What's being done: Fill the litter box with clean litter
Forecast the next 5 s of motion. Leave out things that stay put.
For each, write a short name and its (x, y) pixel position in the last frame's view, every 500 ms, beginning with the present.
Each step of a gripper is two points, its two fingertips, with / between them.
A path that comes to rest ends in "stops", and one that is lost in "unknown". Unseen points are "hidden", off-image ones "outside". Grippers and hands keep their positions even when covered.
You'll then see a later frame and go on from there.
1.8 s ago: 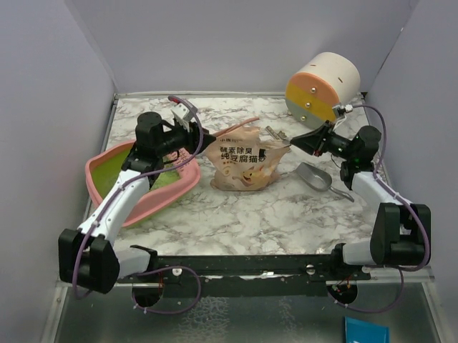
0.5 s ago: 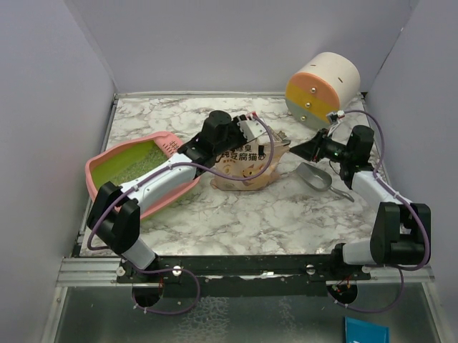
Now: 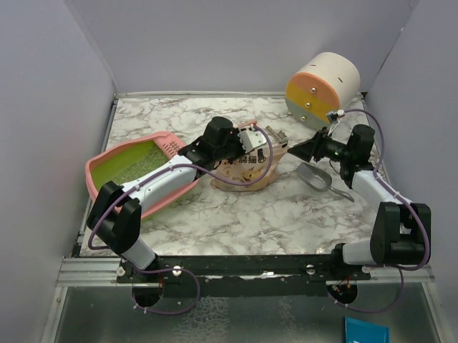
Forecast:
robot's left gripper: (245, 145)/(247, 150) (242, 128)/(247, 137) (238, 122)/(243, 132) (242, 128)/(247, 137) (243, 149)/(245, 155) (246, 154)/(247, 159) (246, 158)/(246, 161) (244, 151)/(246, 157) (254, 150)/(256, 160) (257, 157)/(258, 174) (266, 161)/(266, 178)
robot's right gripper: (289, 149)/(294, 146) (284, 152)/(286, 146) (277, 154)/(277, 153) (278, 154)/(278, 154) (278, 158)/(278, 157) (278, 153)/(283, 146) (267, 148)/(270, 143) (260, 159)/(262, 156) stops

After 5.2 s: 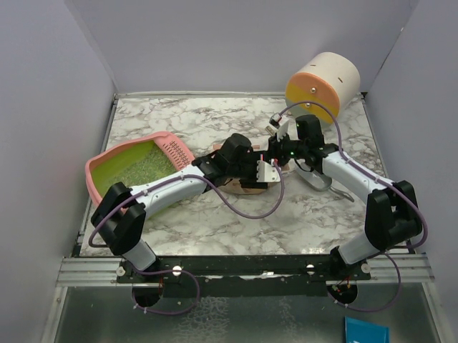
robot's left gripper: (265, 164)/(264, 180) (263, 169)/(263, 169) (261, 163)/(261, 163) (259, 161)/(259, 161) (259, 161)/(259, 161) (261, 161)/(261, 161) (261, 161)/(261, 161) (262, 161)/(262, 161) (261, 157)/(261, 157) (244, 134)/(248, 145) (242, 109)/(242, 127)
robot's right gripper: (260, 160)/(263, 158) (261, 159)/(269, 153) (272, 145)/(287, 140) (277, 150)/(279, 150) (280, 158)/(290, 154) (279, 166)/(288, 156) (272, 163)/(278, 152) (267, 161)/(272, 149) (269, 155)/(270, 154) (272, 155)/(273, 154) (272, 157)/(273, 156)

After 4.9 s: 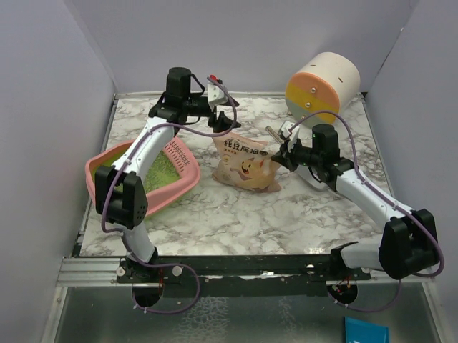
robot's left gripper: (240, 106)/(241, 125) (253, 136)/(251, 154) (243, 143)/(243, 156) (232, 151)/(232, 151) (229, 148)/(230, 151) (219, 128)/(226, 135) (211, 128)/(219, 136) (211, 129)/(219, 136) (212, 131)/(220, 138) (213, 130)/(222, 138) (229, 109)/(239, 126)
robot's right gripper: (272, 157)/(273, 156) (272, 158)/(273, 157) (273, 160)/(274, 158) (273, 156)/(274, 155) (270, 151)/(271, 150) (274, 112)/(283, 107) (277, 133)/(287, 132) (278, 136)/(288, 135) (280, 133)/(281, 133) (284, 130)/(286, 130) (294, 123)/(295, 123)

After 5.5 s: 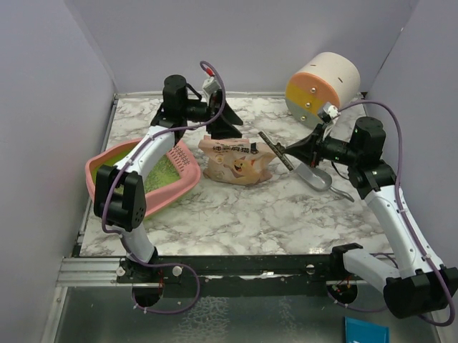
long bag sealing clip: (276, 151) (269, 158) (269, 161) (270, 159) (269, 160) (269, 162) (268, 163) (269, 165) (268, 163) (269, 148) (271, 141)
robot's left gripper: (243, 123)/(241, 134) (252, 135)/(249, 145) (260, 140)/(257, 147) (259, 141)/(257, 145) (258, 144)/(258, 144) (257, 147)/(257, 147) (257, 147)/(257, 147) (258, 148)/(258, 148) (259, 146)/(258, 148) (232, 119)/(238, 131) (224, 133)/(230, 148)
robot's right gripper: (286, 149)/(287, 148) (279, 156)/(279, 154) (277, 156)/(277, 155) (277, 155)/(278, 154) (277, 155)/(278, 153) (275, 155)/(280, 147) (273, 157)/(275, 153) (271, 160)/(273, 154) (270, 158)/(271, 156) (280, 144)/(281, 141) (273, 132)/(274, 130)

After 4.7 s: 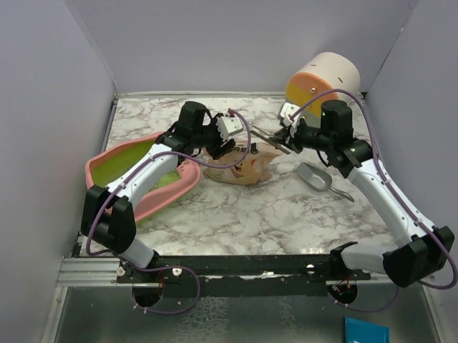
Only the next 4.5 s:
long bag sealing clip: (270, 140) (271, 142) (269, 146) (264, 153) (260, 157) (260, 157) (257, 158) stops
robot's left gripper: (226, 134)/(232, 149) (224, 137)/(227, 150) (228, 149)/(228, 149) (228, 154)/(228, 154) (229, 156)/(229, 156) (230, 158)/(230, 158) (230, 158)/(230, 158) (230, 159)/(230, 159) (228, 141)/(232, 147) (211, 128)/(221, 134)
robot's right gripper: (274, 137)/(275, 135) (273, 137)/(273, 134) (270, 142)/(270, 140) (264, 150)/(265, 147) (261, 156)/(261, 154) (261, 154)/(261, 152) (256, 157)/(256, 155) (252, 160)/(251, 156) (254, 159)/(256, 148) (268, 128)/(280, 119)

